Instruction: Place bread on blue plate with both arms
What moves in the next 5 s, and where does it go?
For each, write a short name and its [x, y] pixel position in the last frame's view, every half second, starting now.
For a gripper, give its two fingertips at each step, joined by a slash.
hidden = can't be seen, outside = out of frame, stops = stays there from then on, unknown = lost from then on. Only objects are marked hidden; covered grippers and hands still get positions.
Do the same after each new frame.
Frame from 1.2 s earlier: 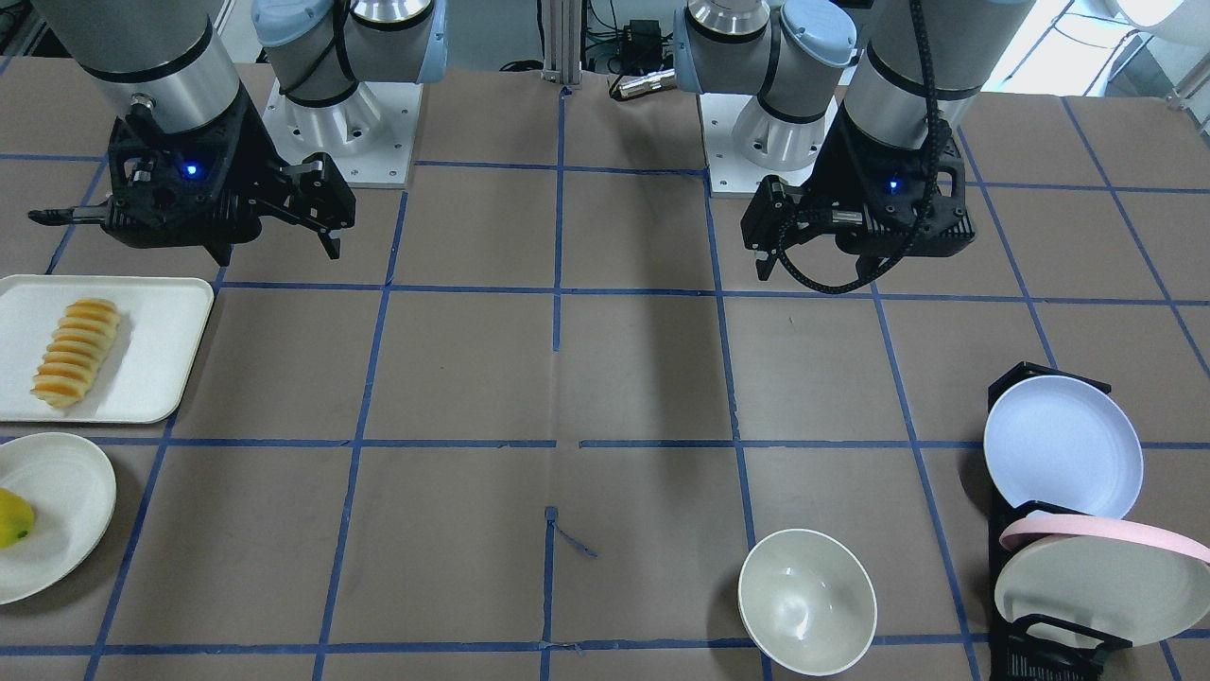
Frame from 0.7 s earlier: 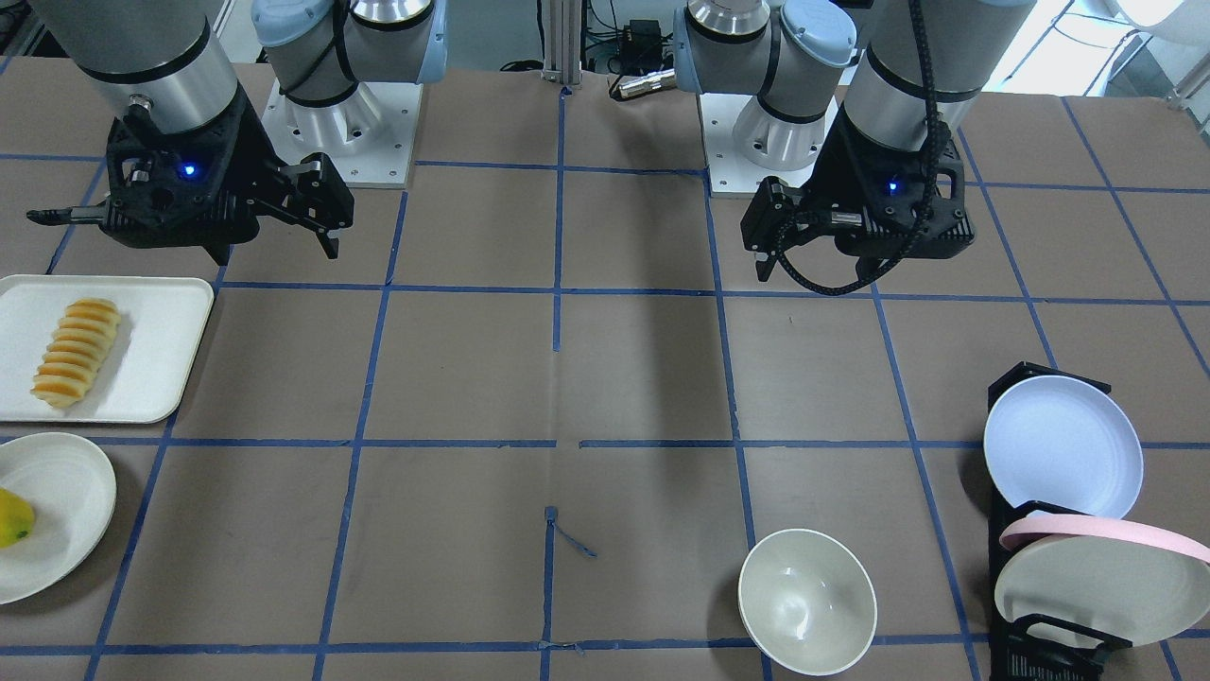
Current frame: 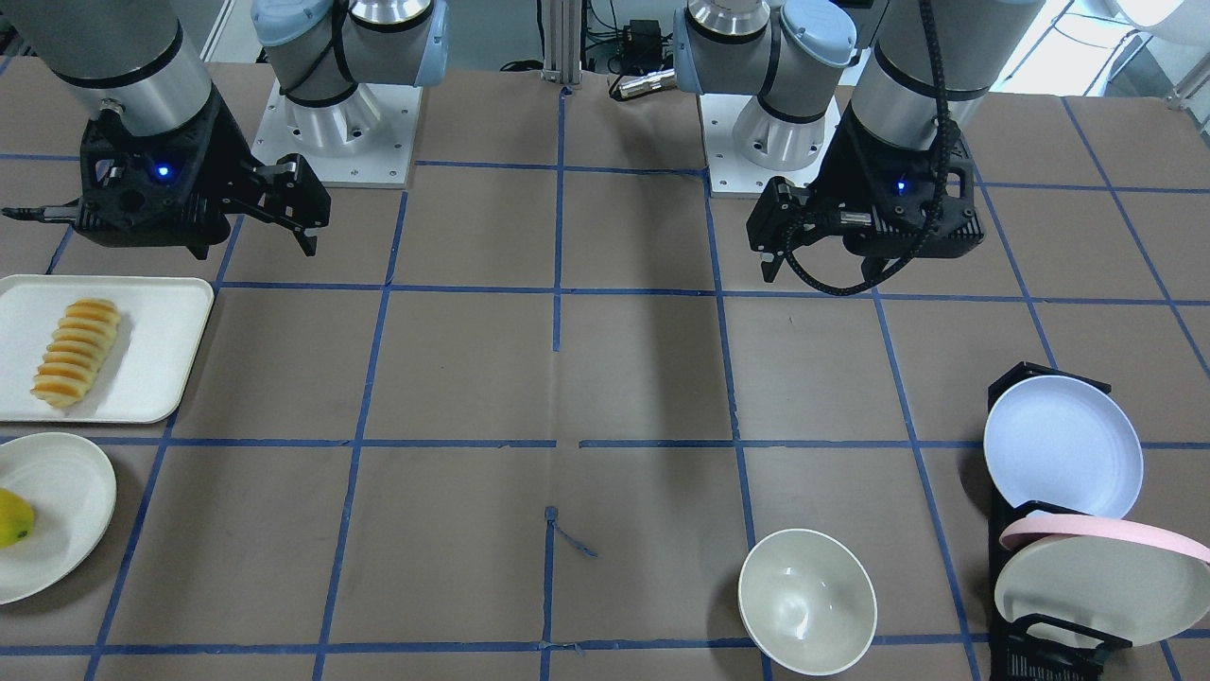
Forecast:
light blue plate: [1063, 446] [1063, 446] [1063, 446] [1063, 446] [1063, 446] [1063, 446] [1063, 446] [1062, 446] [1060, 445] [1056, 443] [1005, 435]
robot's left gripper: [861, 277]/[770, 275] [868, 272]/[776, 270] [866, 274]/[774, 271] [902, 282]/[812, 285] [1062, 294]/[993, 321] [1148, 337]/[1099, 373] [1156, 388]/[1117, 424] [1144, 408]/[1112, 440] [1117, 429]/[1108, 438] [1118, 425]/[1118, 425] [1096, 380]/[1096, 380]
robot's right gripper: [309, 248]/[211, 251] [303, 247]/[206, 249] [302, 247]/[206, 249] [304, 247]/[208, 249] [305, 246]/[209, 248] [295, 250]/[200, 251] [229, 265]/[138, 267] [165, 303]/[84, 305] [115, 316]/[39, 309] [108, 335]/[37, 332] [112, 353]/[43, 354]

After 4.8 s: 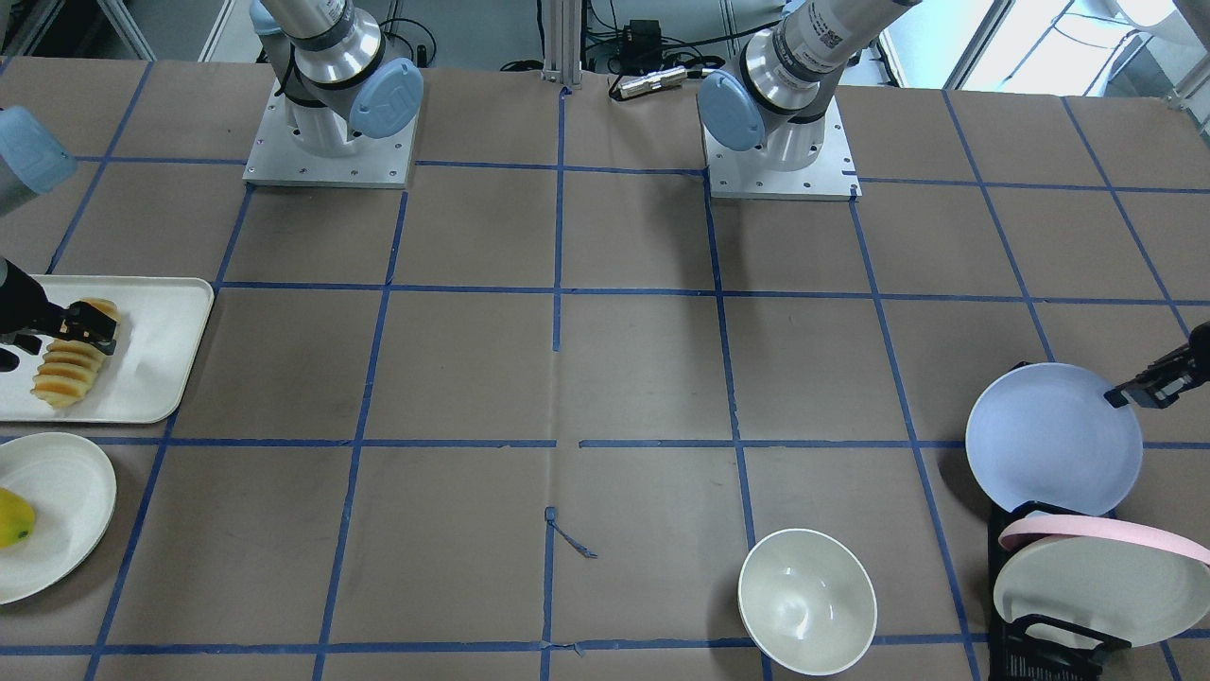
ridged golden bread: [76, 352] [71, 353] [67, 353] [78, 350] [88, 346] [182, 349] [335, 358] [442, 383] [524, 415] [544, 430] [541, 437]
light blue plate: [1053, 441] [914, 425] [778, 411] [684, 421] [589, 431] [550, 435] stops
robot's left gripper: [1110, 401]/[1110, 401] [1038, 354]/[1038, 354] [848, 387]/[848, 387] [687, 424]/[687, 424] [616, 411]/[616, 411] [649, 415]/[626, 422] [715, 356]/[639, 365] [768, 235]/[678, 236] [780, 216]/[689, 210] [821, 229]/[732, 222] [824, 235]/[736, 228]
robot's right gripper: [111, 348]/[42, 348] [111, 357]/[46, 358] [74, 360]/[58, 360] [36, 347]/[22, 347] [58, 345]/[47, 345] [178, 361]/[168, 361] [342, 365]/[333, 366] [478, 392]/[469, 392] [541, 412]/[532, 413] [566, 431]/[520, 433] [540, 424]/[466, 425]

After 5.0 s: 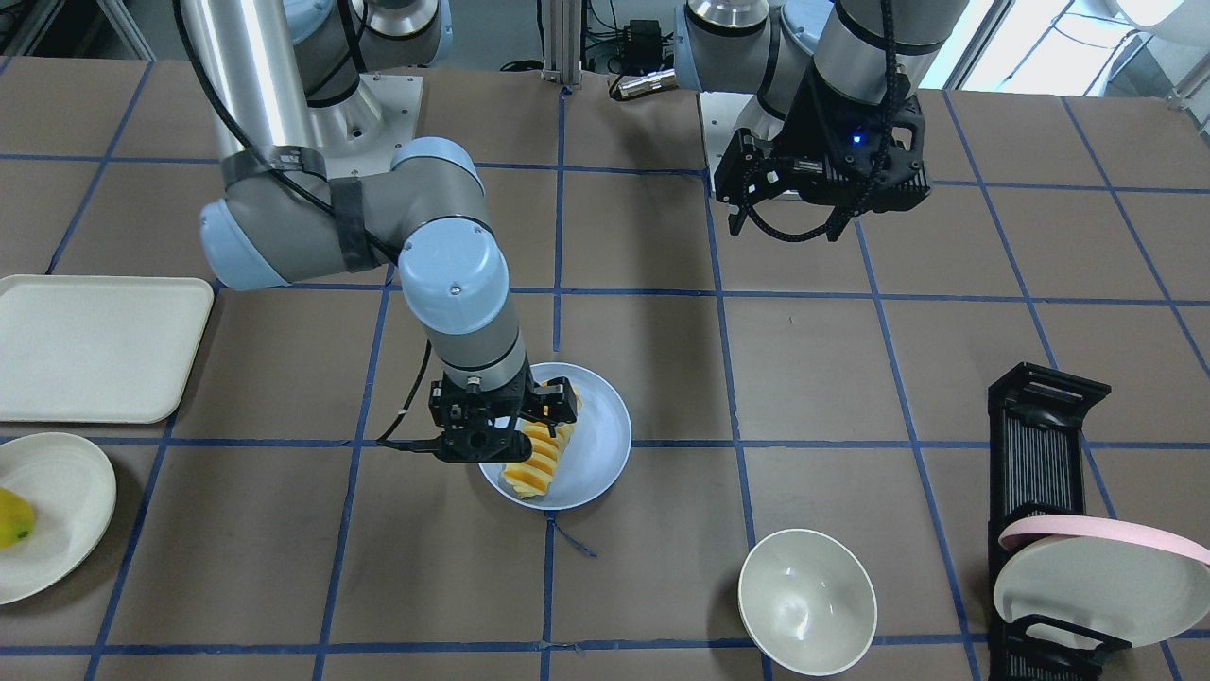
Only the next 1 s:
robot's right gripper: [547, 426]/[474, 427] [399, 340]/[310, 343] [320, 225]/[221, 228]

